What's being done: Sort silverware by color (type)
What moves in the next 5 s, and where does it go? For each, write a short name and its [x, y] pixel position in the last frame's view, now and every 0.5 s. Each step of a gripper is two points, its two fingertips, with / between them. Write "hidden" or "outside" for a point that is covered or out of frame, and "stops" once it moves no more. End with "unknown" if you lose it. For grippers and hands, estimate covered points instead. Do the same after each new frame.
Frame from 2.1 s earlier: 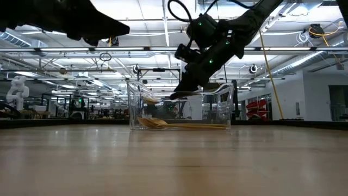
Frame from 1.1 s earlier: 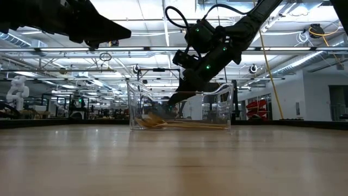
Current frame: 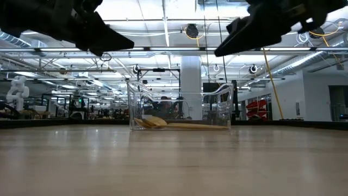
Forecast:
robot's left gripper: [133, 45]/[133, 45] [117, 35]/[117, 35] [112, 47]/[112, 47] [102, 67]/[102, 67] [93, 63]/[93, 63] [88, 64]/[88, 64] [87, 67]/[87, 67] [86, 66]/[86, 66] [87, 61]/[87, 61] [85, 53]/[85, 53] [77, 41]/[77, 41]
robot's right gripper: [214, 52]/[210, 53] [243, 41]/[242, 41] [261, 56]/[260, 56] [262, 67]/[262, 67] [264, 67]/[263, 67] [267, 67]/[266, 67] [268, 62]/[268, 62] [284, 44]/[284, 45] [278, 49]/[277, 49] [273, 53]/[273, 53] [273, 53]/[272, 53]

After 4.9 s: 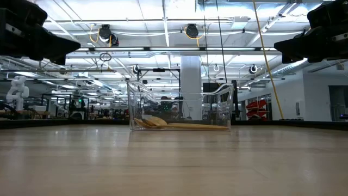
robot's left gripper: [79, 48]/[79, 48] [78, 40]/[78, 40] [80, 46]/[80, 46] stops

